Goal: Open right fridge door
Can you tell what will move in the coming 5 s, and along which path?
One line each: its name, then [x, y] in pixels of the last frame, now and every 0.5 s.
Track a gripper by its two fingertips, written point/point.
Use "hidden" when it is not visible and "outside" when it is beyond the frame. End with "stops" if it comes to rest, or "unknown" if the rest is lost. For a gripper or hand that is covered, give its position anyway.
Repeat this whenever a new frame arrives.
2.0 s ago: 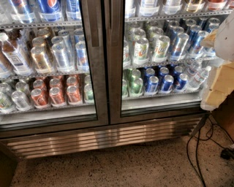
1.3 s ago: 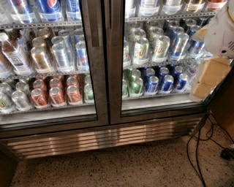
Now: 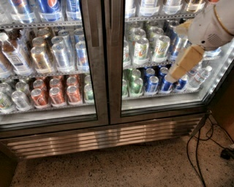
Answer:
robot gripper: [175, 29]/[169, 79] [170, 28]/[164, 77] [165, 27]/[159, 74] [154, 19]/[150, 66] [140, 12]/[137, 61] [128, 7]/[127, 58] [124, 3]/[122, 54] [120, 1]/[118, 52] [119, 1]/[117, 52] stops

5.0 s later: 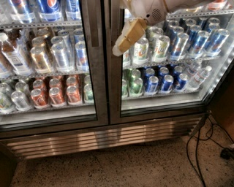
robot gripper: [118, 2]/[116, 53] [118, 2]/[116, 53] [117, 4]/[117, 55] [115, 4]/[119, 56] [113, 5]/[120, 57] [111, 5]/[122, 56] [110, 5]/[123, 55] [109, 5]/[124, 54] [109, 5]/[125, 53] [108, 5]/[117, 43] [108, 6]/[108, 34]

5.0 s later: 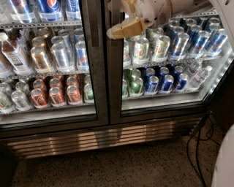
robot gripper: [108, 6]/[108, 34] [108, 7]/[110, 24] [108, 9]/[110, 21] [108, 9]/[110, 18] [107, 9]/[109, 15] stops

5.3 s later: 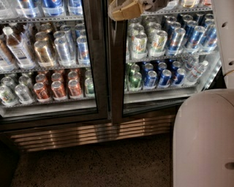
steel-framed glass fridge door: [167, 55] [168, 55] [152, 54] [133, 54] [121, 53] [113, 53] [113, 53] [113, 53] [105, 52] [98, 51] [98, 51]
robot gripper: [109, 8]/[110, 14] [110, 9]/[112, 14] [110, 9]/[111, 15] [109, 8]/[111, 18] [112, 3]/[118, 27] [114, 0]/[123, 33] [115, 0]/[125, 34] [126, 0]/[139, 35] [125, 0]/[141, 42] [116, 0]/[135, 51] [104, 1]/[125, 59]

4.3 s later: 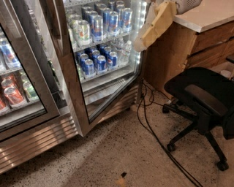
steel-framed glass fridge door: [98, 51] [98, 51] [98, 51] [99, 51] [99, 51] [100, 52] [100, 52] [101, 52] stops
robot gripper: [121, 0]/[138, 49] [108, 0]/[128, 56] [95, 1]/[119, 63] [83, 1]/[110, 71] [69, 1]/[102, 78] [53, 14]/[88, 100] [37, 26]/[74, 121] [14, 38]/[49, 139] [6, 43]/[29, 151] [17, 55]/[17, 163] [47, 54]/[45, 135]

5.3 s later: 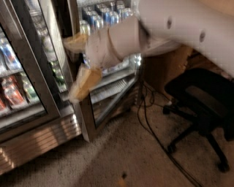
steel-framed glass fridge door: [103, 53] [102, 53] [102, 53] [103, 53] [105, 54] [105, 54] [106, 54] [107, 55] [107, 55] [108, 55] [110, 56]
robot gripper: [64, 42]/[72, 99] [63, 40]/[72, 99] [63, 41]/[73, 98] [38, 49]/[46, 137] [0, 69]/[0, 186] [0, 83]/[2, 186] [0, 98]/[4, 186] [6, 108]/[11, 186] [12, 115]/[15, 186] [33, 129]/[28, 186] [42, 134]/[29, 186]

